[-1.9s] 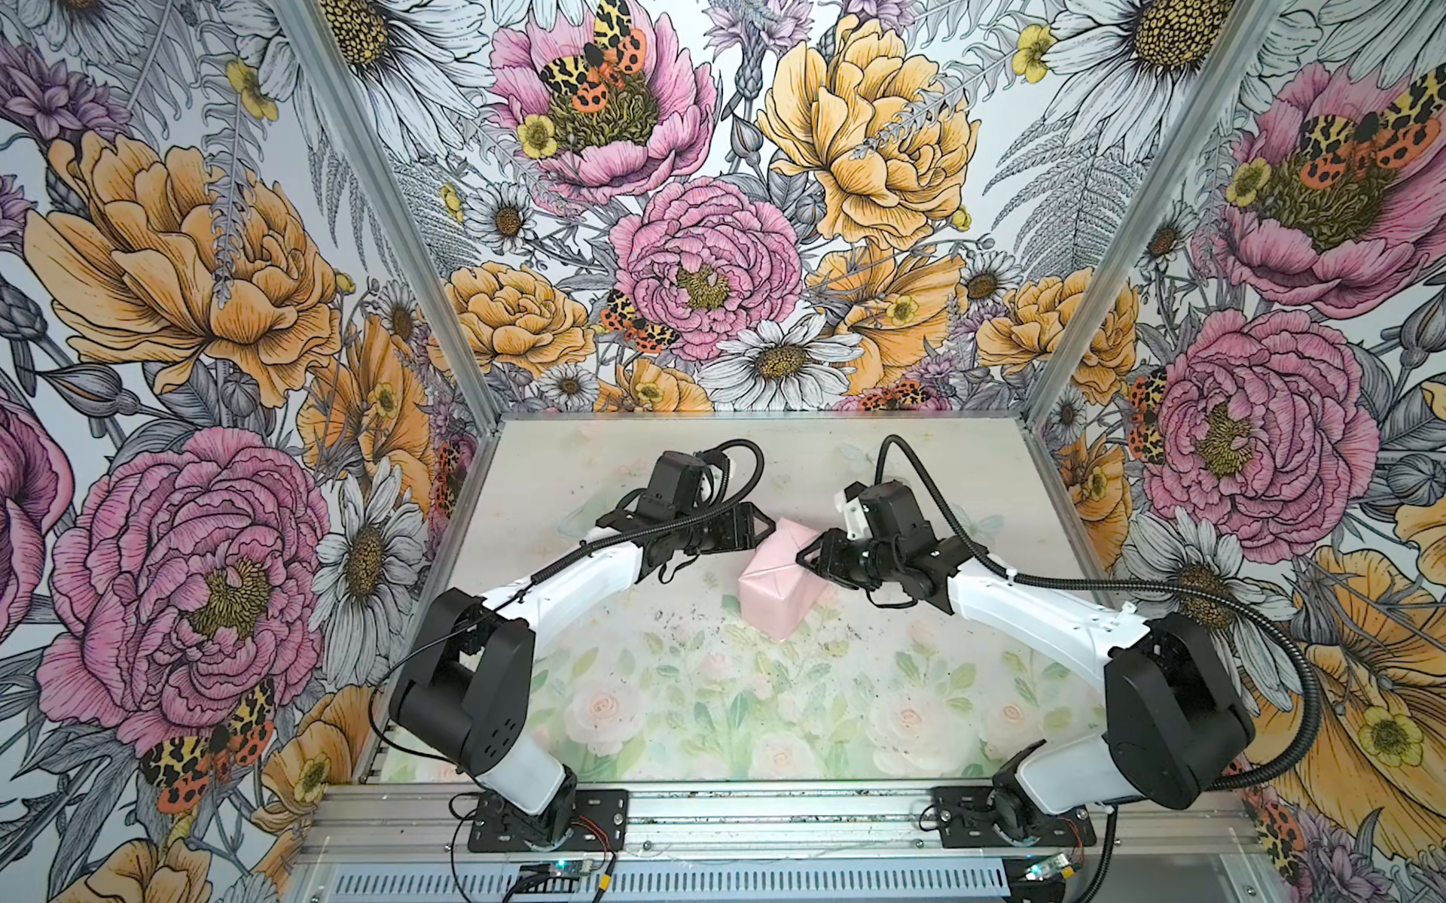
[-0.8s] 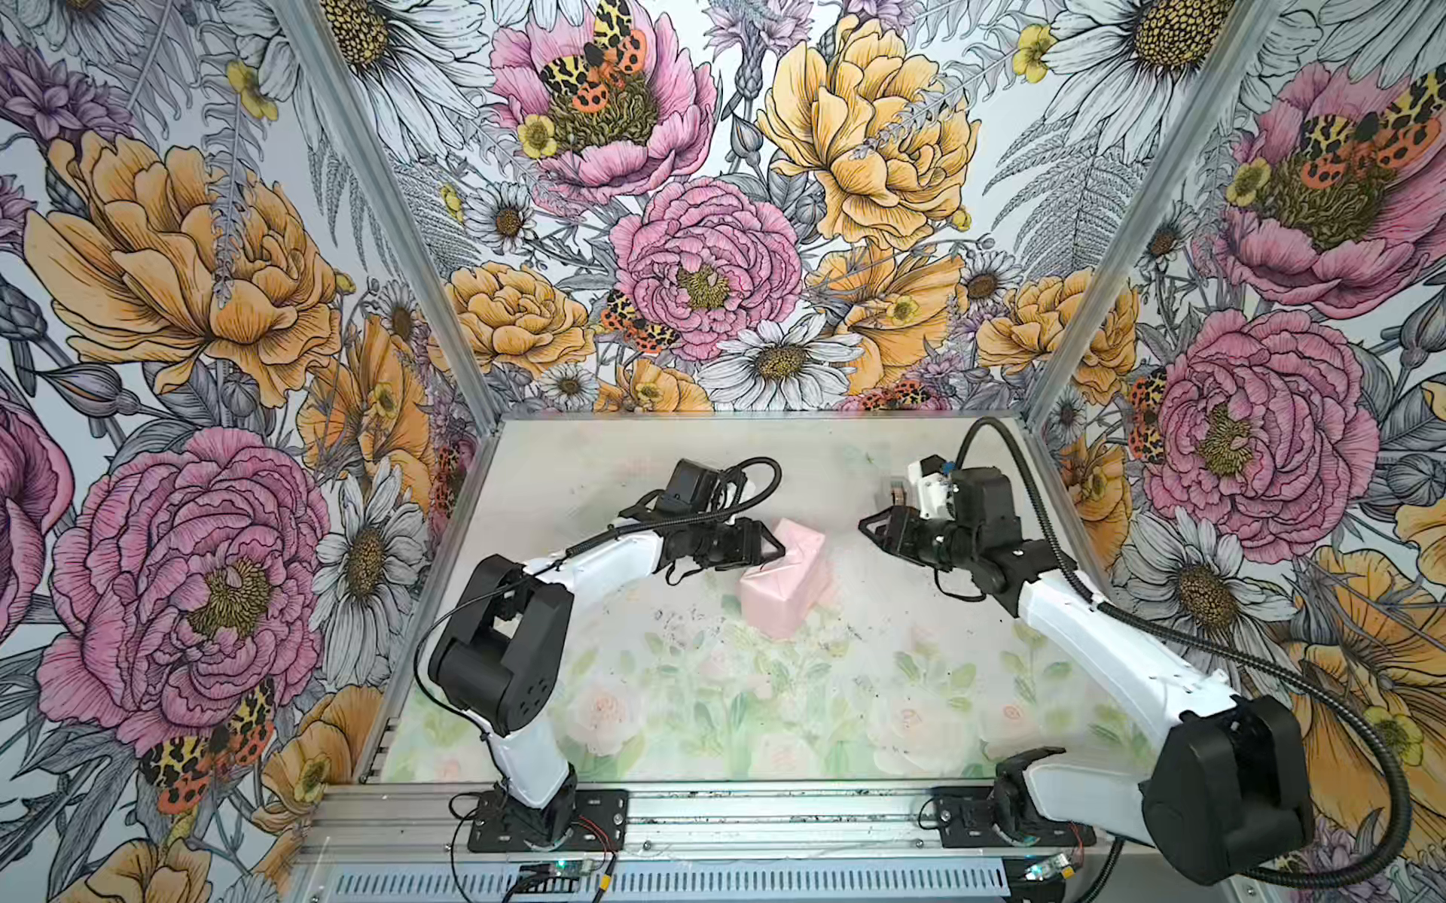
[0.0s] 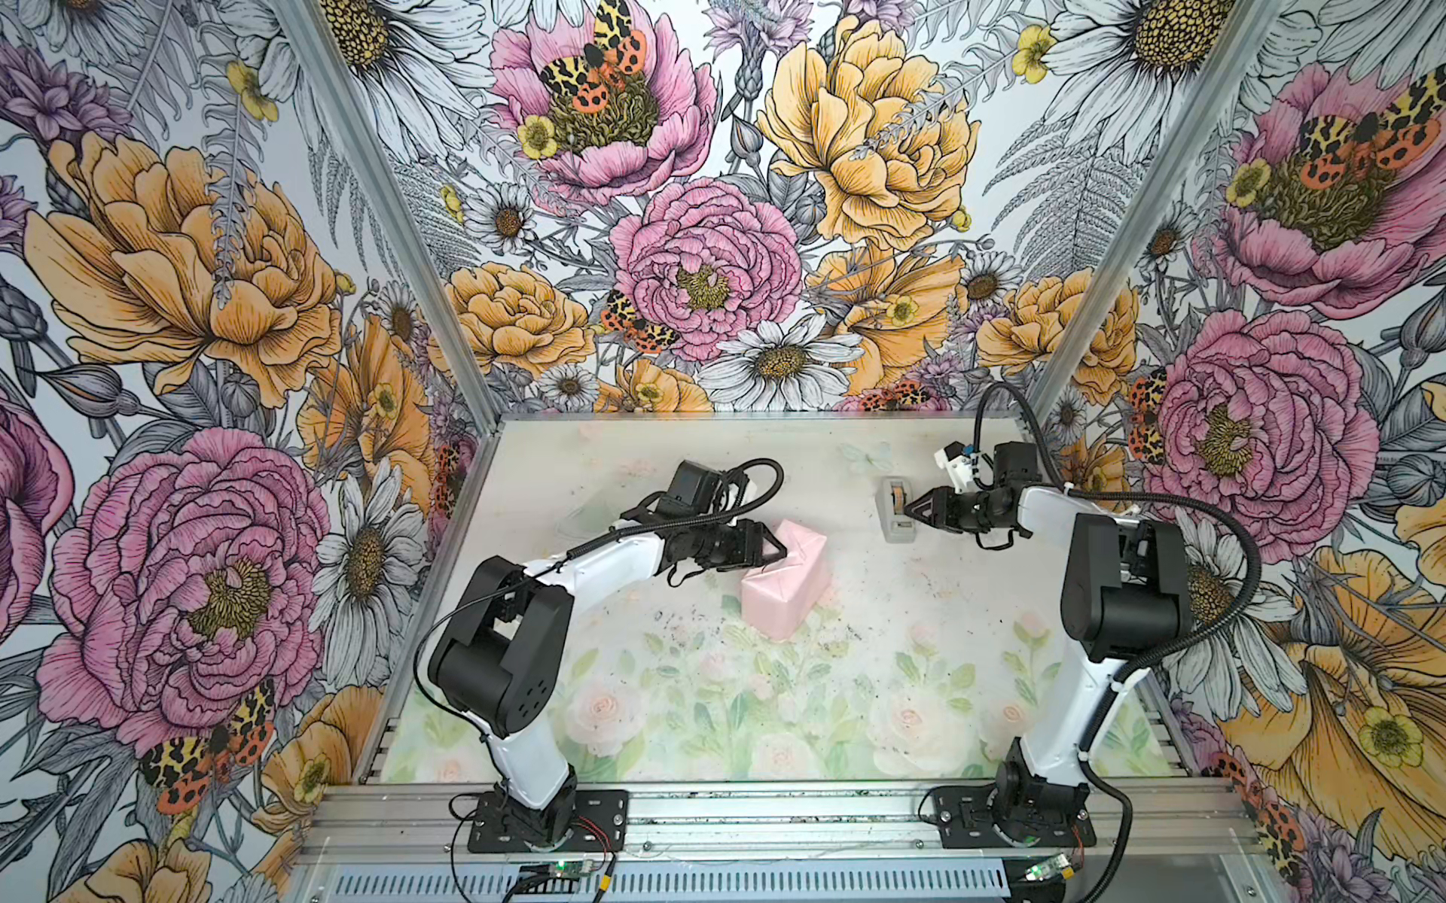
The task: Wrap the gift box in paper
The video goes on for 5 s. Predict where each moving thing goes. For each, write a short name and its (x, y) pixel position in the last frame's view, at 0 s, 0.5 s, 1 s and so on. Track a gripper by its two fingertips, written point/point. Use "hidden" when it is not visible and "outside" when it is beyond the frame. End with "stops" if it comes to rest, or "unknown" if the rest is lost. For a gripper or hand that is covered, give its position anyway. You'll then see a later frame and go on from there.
robot's right gripper: (907, 509)/(916, 512) (899, 514)/(907, 516) (897, 513)/(901, 515) (896, 512)/(899, 515) (897, 513)/(898, 514) (897, 513)/(897, 514) (899, 513)/(899, 513) (902, 513)/(903, 513) (907, 532)/(908, 532) stops

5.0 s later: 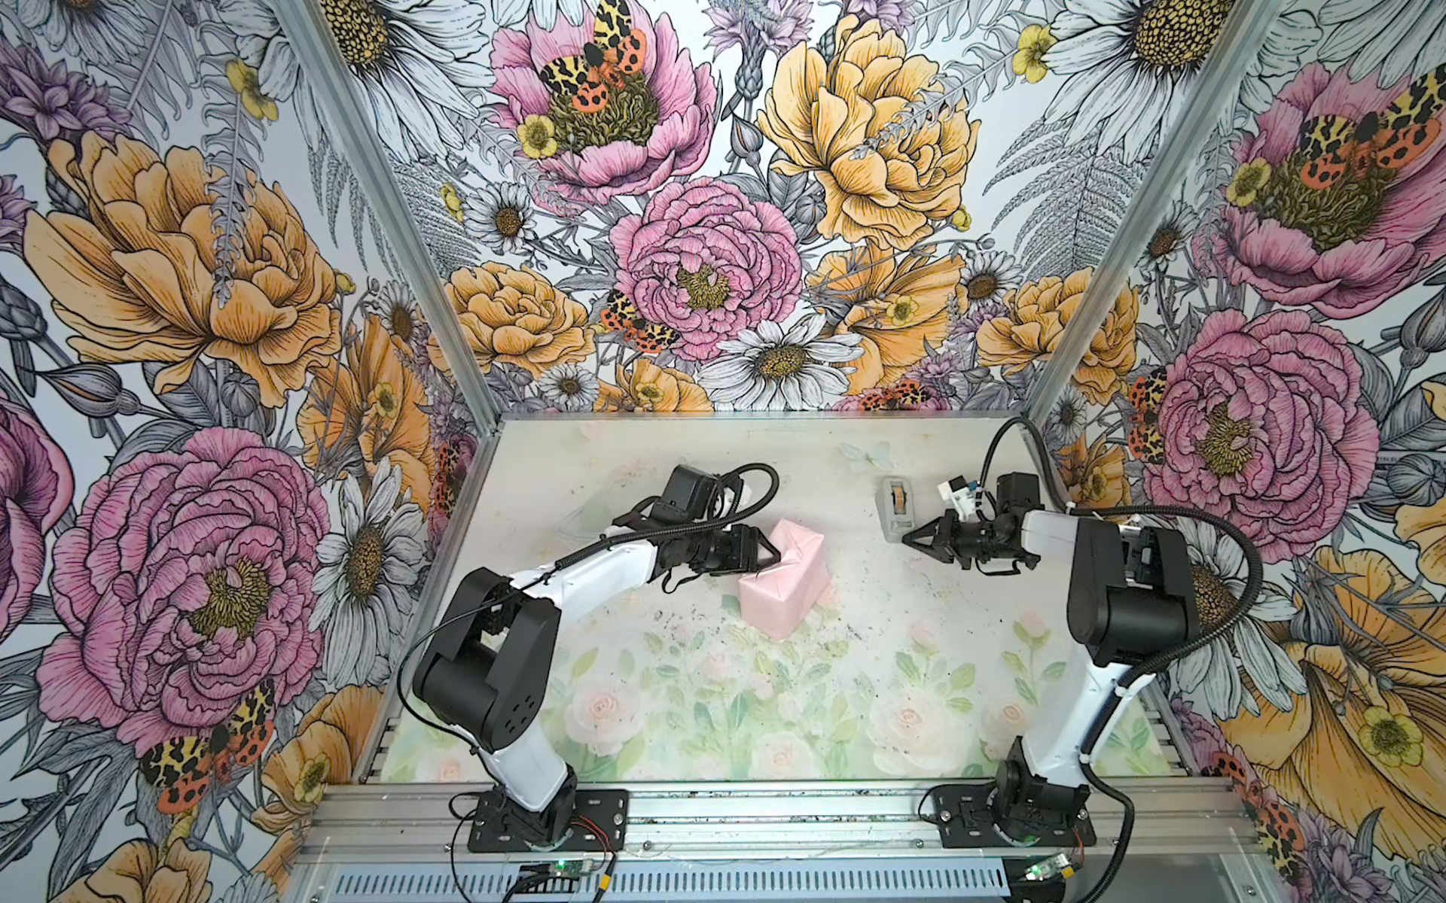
piece of clear tape: (901, 542) (901, 542) (902, 542) (904, 544) (899, 552) (845, 533) (806, 556) (794, 564) stops
robot's left gripper: (756, 562)/(779, 559) (755, 562)/(778, 560) (754, 563)/(777, 561) (753, 563)/(777, 561) (754, 563)/(777, 561) (754, 564)/(778, 563) (755, 565)/(779, 564) (755, 565)/(779, 564) (756, 565)/(780, 565) (767, 533)/(782, 534) (772, 551)/(789, 552)
robot's right gripper: (903, 540)/(903, 540) (906, 542)/(906, 542) (905, 545)/(905, 545) (907, 545)/(907, 545) (917, 556)/(917, 556) (848, 532)/(848, 532) (802, 559)/(803, 559) stops

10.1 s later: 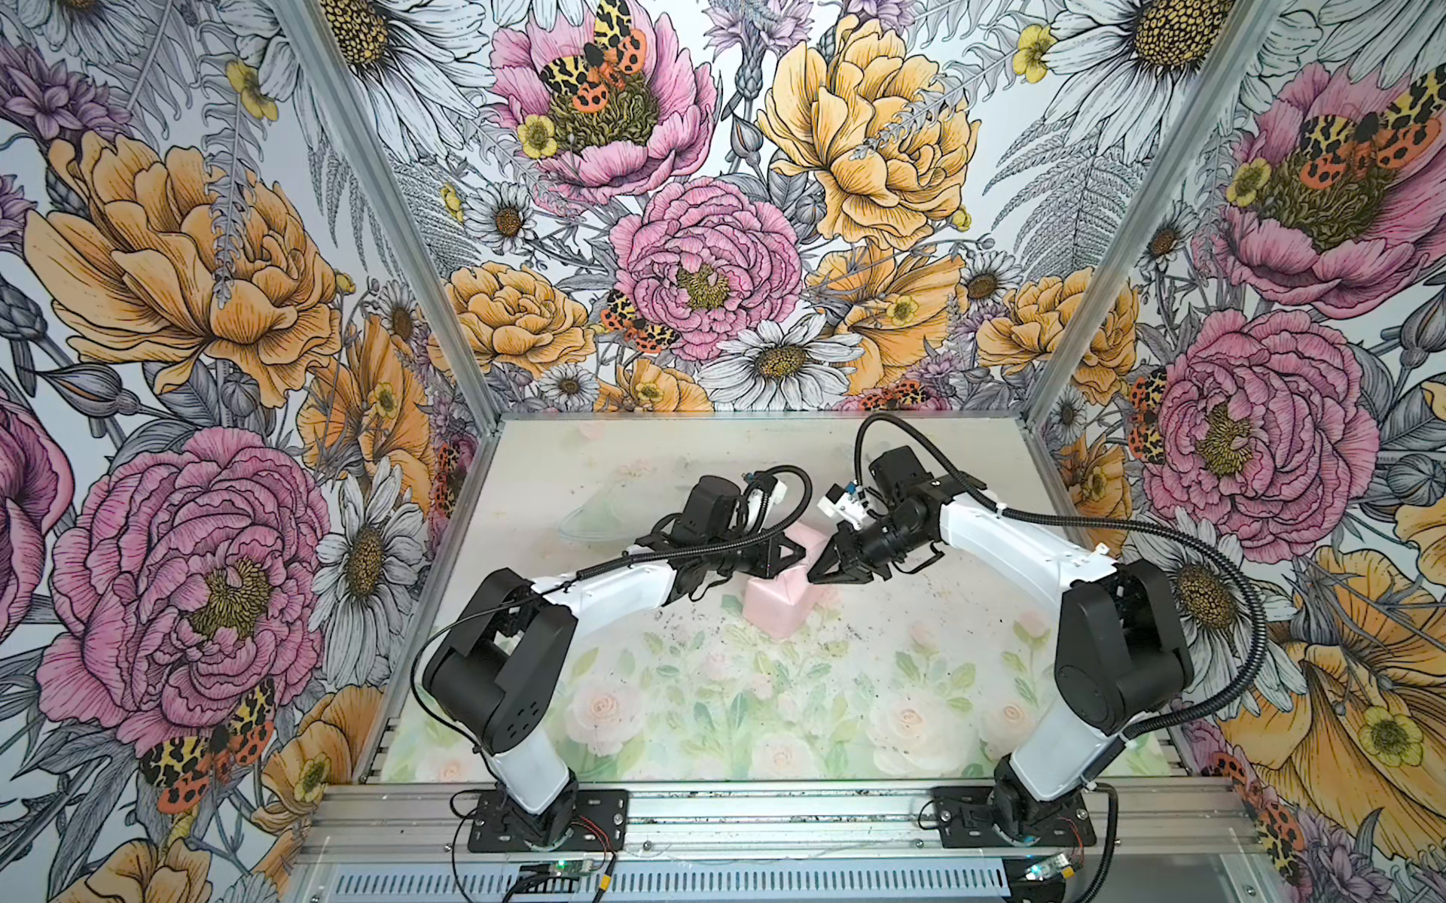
robot's left gripper: (802, 553)/(804, 554) (801, 553)/(803, 553) (800, 554)/(802, 554) (800, 554)/(802, 554) (800, 554)/(802, 555) (800, 556)/(802, 557) (801, 559)/(803, 560) (813, 576)/(815, 578) (812, 582)/(814, 584) (789, 553)/(793, 556) (778, 562)/(781, 563)
robot's right gripper: (810, 578)/(814, 580) (814, 588)/(815, 588) (834, 571)/(840, 573) (828, 546)/(833, 547) (805, 544)/(806, 544) (803, 542)/(803, 542) (802, 543)/(803, 543) (801, 541)/(802, 541) (801, 541)/(801, 541) (802, 541)/(805, 542) (808, 531)/(811, 532)

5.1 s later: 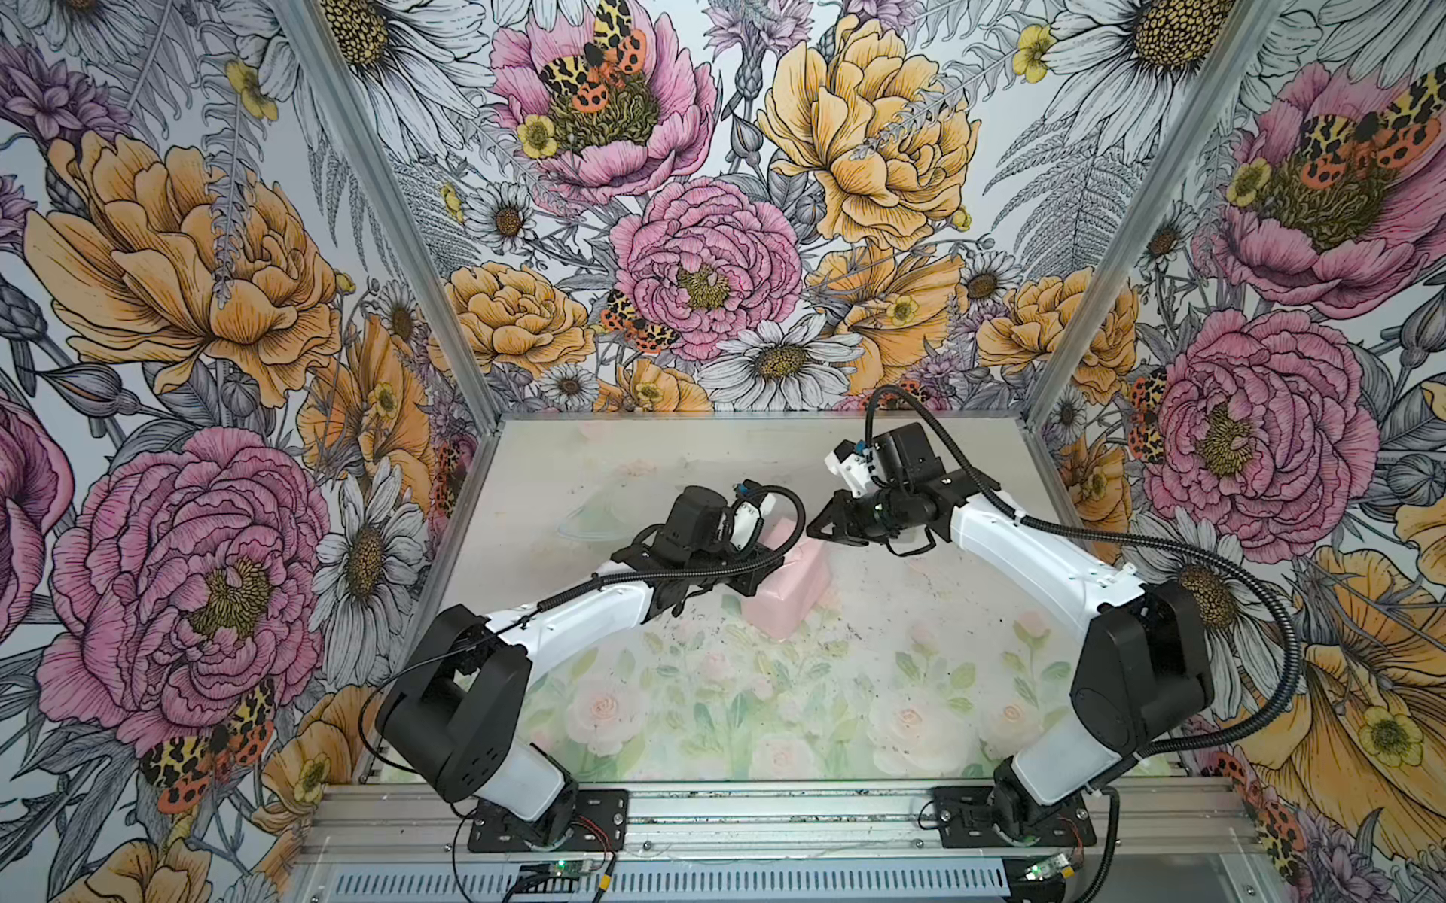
robot's right gripper: (808, 532)/(812, 532) (799, 546)/(804, 547) (790, 552)/(800, 554) (792, 550)/(797, 551) (796, 556)/(796, 556) (797, 554)/(806, 556) (818, 558)/(826, 559) (815, 561)/(818, 560) (800, 566)/(803, 563) (796, 560)/(803, 560) (792, 557)/(799, 560)

